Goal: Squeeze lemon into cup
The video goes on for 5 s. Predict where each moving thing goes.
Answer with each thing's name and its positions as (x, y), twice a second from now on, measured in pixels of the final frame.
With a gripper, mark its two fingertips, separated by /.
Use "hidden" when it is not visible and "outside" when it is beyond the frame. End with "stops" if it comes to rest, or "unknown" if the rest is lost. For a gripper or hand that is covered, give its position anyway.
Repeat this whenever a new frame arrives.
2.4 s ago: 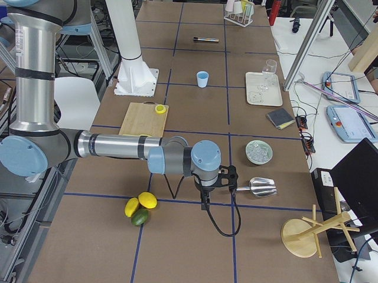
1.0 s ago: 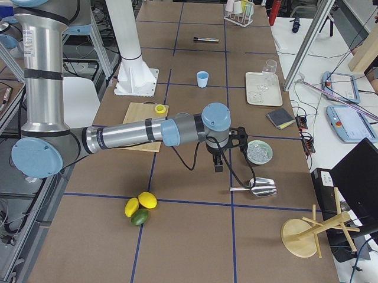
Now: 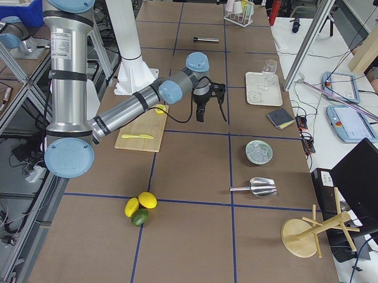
robot's left gripper: (219, 0)/(218, 5) (219, 4)/(219, 9) (221, 11)/(220, 16) stops
robot's right gripper: (202, 105)/(200, 120) (185, 93)/(182, 106) (175, 90)/(171, 102) (170, 98)/(167, 108) (167, 101)/(164, 112) (165, 102)/(161, 112) (164, 103)/(161, 112) (164, 104)/(161, 111) (163, 103)/(160, 109) stops

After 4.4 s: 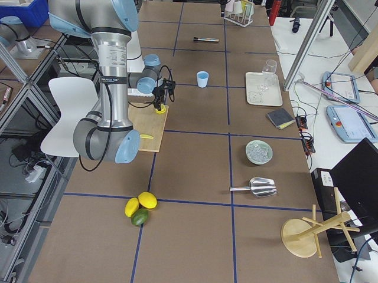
yellow lemon slice: (161, 107) (162, 107) (162, 108) (162, 108) (162, 108) (162, 107) (162, 106) (162, 105) (162, 103) (172, 95) (182, 87)
robot's right gripper: (162, 103)/(160, 110) (162, 102)/(159, 112) (162, 102)/(158, 112) (162, 104)/(158, 113) (162, 104)/(158, 113) (162, 105)/(159, 113) (161, 105)/(159, 112) (161, 105)/(160, 109) (162, 103)/(161, 108) (165, 101)/(164, 106) (177, 93)/(175, 98)

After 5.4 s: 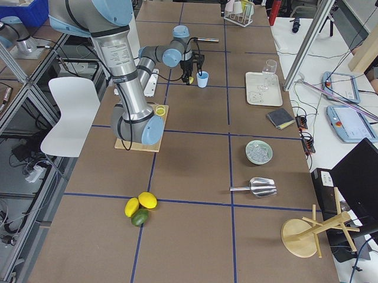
yellow lemon slice: (190, 80) (197, 75) (204, 70) (207, 69) (205, 71) hidden hidden hidden hidden hidden hidden
robot's left gripper: (223, 12)/(222, 16) (223, 12)/(222, 17) (223, 12)/(222, 17) (223, 12)/(222, 17) (223, 12)/(222, 17) (223, 12)/(222, 17) (223, 17)/(222, 22) (217, 26)/(217, 31) (213, 32)/(213, 38) (211, 33)/(211, 39) (210, 35)/(210, 41)
robot's right gripper: (190, 79)/(188, 85) (200, 71)/(198, 76) (207, 68)/(205, 72) (205, 69)/(204, 74) (204, 70)/(202, 75) (205, 67)/(201, 76) (205, 69)/(201, 78) (211, 78)/(209, 88) (221, 86)/(221, 97) (223, 88)/(223, 99) (223, 88)/(223, 99)

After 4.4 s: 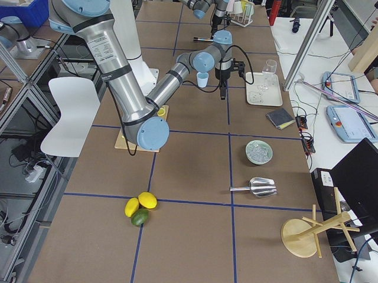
steel muddler with black tip: (206, 40) (206, 40) (206, 40) (206, 40) (206, 40) (206, 39) (211, 32) (222, 22) (235, 12) stops
robot's left gripper: (212, 33)/(211, 39) (210, 35)/(210, 40) (210, 36)/(210, 41) (211, 37)/(210, 42) (210, 39)/(210, 42) (210, 39)/(210, 41) (214, 34)/(213, 36) (229, 23)/(228, 26) (240, 9)/(239, 12) (245, 4)/(244, 7) (245, 5)/(243, 8)
robot's right gripper: (222, 88)/(223, 99) (223, 88)/(223, 99) (223, 88)/(223, 100) (223, 88)/(223, 100) (223, 88)/(223, 100) (223, 88)/(223, 100) (223, 88)/(223, 100) (222, 97)/(223, 109) (222, 121)/(225, 134) (219, 145)/(222, 162) (220, 163)/(223, 182)

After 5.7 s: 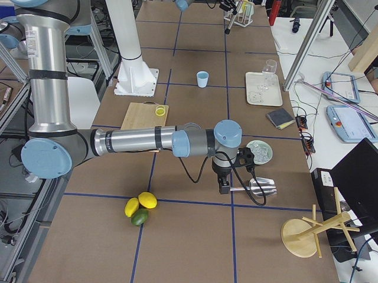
steel muddler with black tip: (233, 18) (225, 25) (216, 33) (210, 41) (208, 49) (206, 56) (205, 60) (205, 64) (205, 66) (204, 67) (209, 59)
robot's left gripper: (239, 12)/(237, 14) (228, 20)/(227, 22) (216, 28)/(216, 29) (215, 36)/(214, 38) (211, 48)/(210, 50) (209, 50)/(208, 52) (209, 55)/(208, 57) (209, 59)/(207, 61) (208, 61)/(207, 63) (208, 61)/(206, 64) (208, 55)/(206, 57)

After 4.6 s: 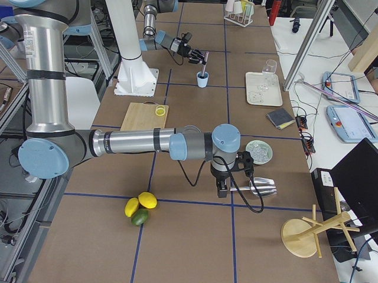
steel muddler with black tip: (204, 67) (210, 57) (216, 47) (222, 37) (217, 35) (211, 34) (205, 34) (205, 33) (206, 34) (206, 35) (207, 39)
robot's left gripper: (208, 61)/(206, 64) (208, 53)/(206, 55) (213, 39)/(211, 42) (225, 32)/(223, 35) (227, 28)/(224, 30) (218, 31)/(216, 33) (211, 32)/(209, 34) (211, 32)/(209, 35) (210, 34)/(210, 36) (211, 35)/(211, 37) (211, 38)/(211, 41)
robot's right gripper: (218, 173)/(220, 194) (218, 173)/(221, 193) (218, 172)/(221, 192) (219, 171)/(222, 191) (220, 170)/(223, 190) (220, 169)/(224, 190) (219, 169)/(222, 190) (220, 169)/(223, 189) stops

